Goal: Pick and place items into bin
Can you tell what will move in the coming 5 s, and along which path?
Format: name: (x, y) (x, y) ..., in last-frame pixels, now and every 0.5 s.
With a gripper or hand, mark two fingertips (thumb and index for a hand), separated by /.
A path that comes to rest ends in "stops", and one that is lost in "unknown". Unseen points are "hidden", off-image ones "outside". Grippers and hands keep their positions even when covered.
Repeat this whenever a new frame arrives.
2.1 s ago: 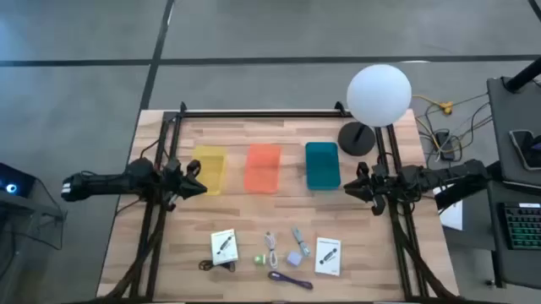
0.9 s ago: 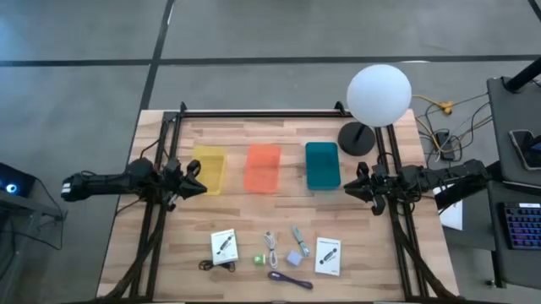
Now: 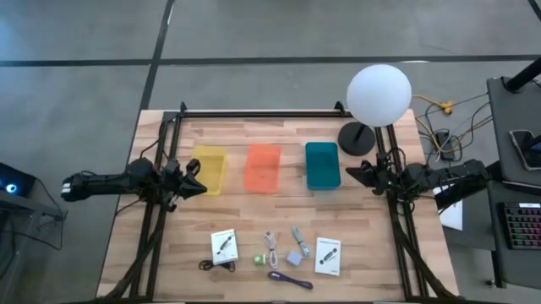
robot's left gripper: (210, 191)/(210, 191) (200, 182)/(200, 182) (162, 149)/(162, 149) (197, 141)/(197, 143) (202, 173)/(202, 178) (199, 183)/(199, 183) (201, 202)/(201, 202) (190, 225)/(190, 225) (200, 242)/(200, 242) (209, 255)/(209, 255) (211, 256)/(211, 256)
robot's right gripper: (346, 169)/(345, 168) (345, 164)/(344, 164) (316, 170)/(316, 170) (283, 183)/(284, 184) (274, 199)/(279, 197) (270, 215)/(276, 208) (265, 222)/(270, 213) (264, 218)/(269, 209) (254, 233)/(262, 232) (242, 241)/(249, 240) (241, 246)/(249, 245)

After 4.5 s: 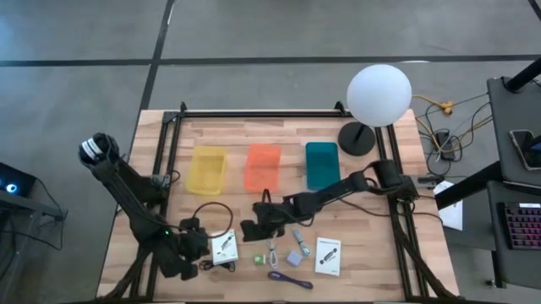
white product box with green edge: (224, 247) (224, 243) (224, 241) (225, 241) (225, 240) (230, 236) (235, 237) (237, 238) (239, 237) (241, 235) (243, 234)
robot's left gripper: (209, 255)/(209, 255) (211, 256)/(211, 256) (212, 256)/(212, 256) (203, 251)/(203, 251) (209, 248)/(209, 248) (216, 238)/(216, 238) (222, 237)/(222, 237) (232, 236)/(232, 237) (224, 240)/(224, 240) (227, 245)/(227, 245) (234, 240)/(234, 240)
robot's right gripper: (242, 241)/(249, 240) (241, 246)/(249, 245) (238, 245)/(245, 244) (238, 242)/(241, 234) (245, 238)/(245, 238) (246, 229)/(246, 229) (243, 232)/(243, 232) (246, 233)/(246, 233) (248, 229)/(248, 229) (255, 233)/(255, 233) (256, 233)/(256, 233)

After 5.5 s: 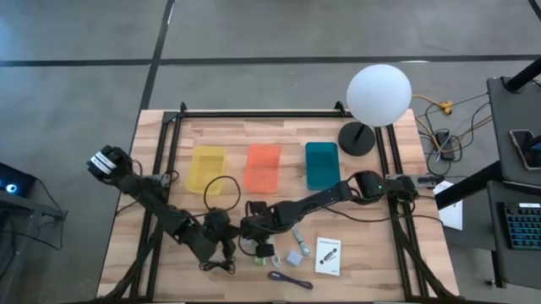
white product box with green edge: (245, 233) (244, 231) (243, 230) (243, 229) (242, 228) (241, 227) (240, 228) (243, 228) (246, 228) (254, 220) (265, 211)
robot's left gripper: (243, 231)/(243, 231) (242, 234)/(242, 234) (241, 234)/(241, 234) (241, 234)/(241, 234) (241, 233)/(241, 233) (241, 234)/(241, 234) (240, 233)/(240, 233) (240, 235)/(240, 235) (240, 237)/(240, 237) (247, 225)/(247, 225) (258, 214)/(258, 215)
robot's right gripper: (253, 235)/(253, 235) (255, 235)/(255, 235) (251, 233)/(250, 227) (248, 223)/(246, 215) (248, 227)/(247, 218) (247, 229)/(246, 220) (257, 235)/(259, 226) (253, 235)/(258, 225) (248, 255)/(252, 245) (254, 246)/(257, 236) (266, 228)/(273, 220)

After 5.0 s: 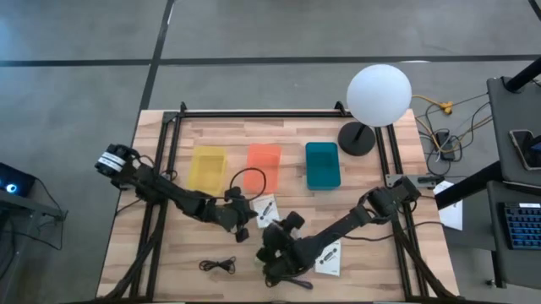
white product box with green edge: (265, 211) (266, 211) (267, 213) (264, 213) (263, 213) (262, 214) (257, 215) (251, 216) (246, 217) hidden hidden
robot's left gripper: (258, 214)/(258, 215) (259, 219)/(259, 219) (260, 221)/(260, 221) (255, 220)/(255, 221) (254, 215)/(254, 215) (255, 216)/(255, 216) (248, 218)/(248, 218) (244, 219)/(244, 219) (245, 219)/(245, 219) (248, 220)/(248, 220) (250, 221)/(250, 221)
robot's right gripper: (266, 228)/(273, 220) (287, 223)/(296, 222) (287, 208)/(296, 207) (278, 213)/(287, 210) (277, 213)/(286, 210) (273, 214)/(281, 211) (272, 216)/(280, 212) (260, 219)/(268, 216) (257, 225)/(264, 218) (245, 229)/(251, 221) (244, 232)/(251, 223)

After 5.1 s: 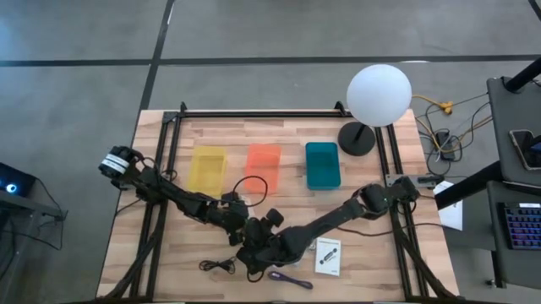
white product box with green edge: hidden hidden hidden hidden hidden (306, 182) (321, 162) (319, 161) (314, 164) (312, 165) (318, 169)
robot's left gripper: (250, 220)/(250, 220) (251, 220)/(251, 220) (249, 220)/(249, 220) (242, 225)/(242, 225) (240, 232)/(240, 232) (237, 228)/(237, 228) (235, 227)/(235, 227) (238, 215)/(238, 215) stops
robot's right gripper: (244, 231)/(251, 223) (246, 226)/(253, 218) (248, 223)/(252, 218) (250, 224)/(251, 222) (285, 225)/(287, 225) (307, 194)/(310, 194) (322, 172)/(324, 173) (318, 172)/(321, 172) (314, 174)/(317, 175) (310, 176)/(319, 177) (320, 175)/(329, 174)

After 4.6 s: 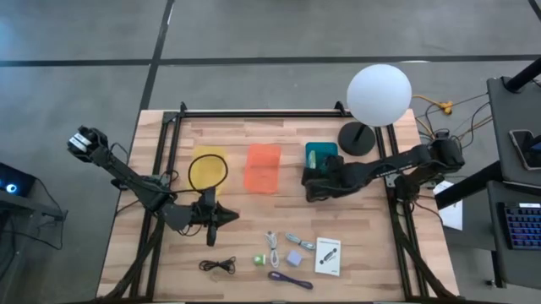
white product box with green edge: (313, 165) (319, 170) stops
white product box: (328, 256) (328, 256) (328, 256) (322, 254) (315, 247) (310, 237) (303, 231) (295, 231) (287, 231) stops
light blue coiled cable: (300, 241) (300, 241) (300, 241) (297, 240) (293, 236) (290, 232) (285, 230) (278, 231) (270, 233) stops
human hand: outside outside outside outside outside outside outside outside outside (19, 34)/(29, 46) (20, 106)/(34, 142)
robot's left gripper: (238, 215)/(238, 215) (238, 215)/(238, 215) (238, 215)/(238, 215) (237, 220)/(237, 220) (237, 221)/(237, 221) (237, 221)/(237, 221) (237, 221)/(237, 221) (236, 220)/(236, 220) (250, 231)/(250, 231) (272, 232)/(272, 233) (272, 225)/(272, 225)
robot's right gripper: (318, 176)/(327, 177) (316, 183)/(324, 181) (329, 248)/(337, 248) (340, 267)/(340, 267) (322, 242)/(322, 242) (325, 232)/(325, 232) (326, 233)/(326, 233) (296, 223)/(296, 223) (297, 235)/(297, 235) (298, 240)/(298, 240) (294, 238)/(294, 238)

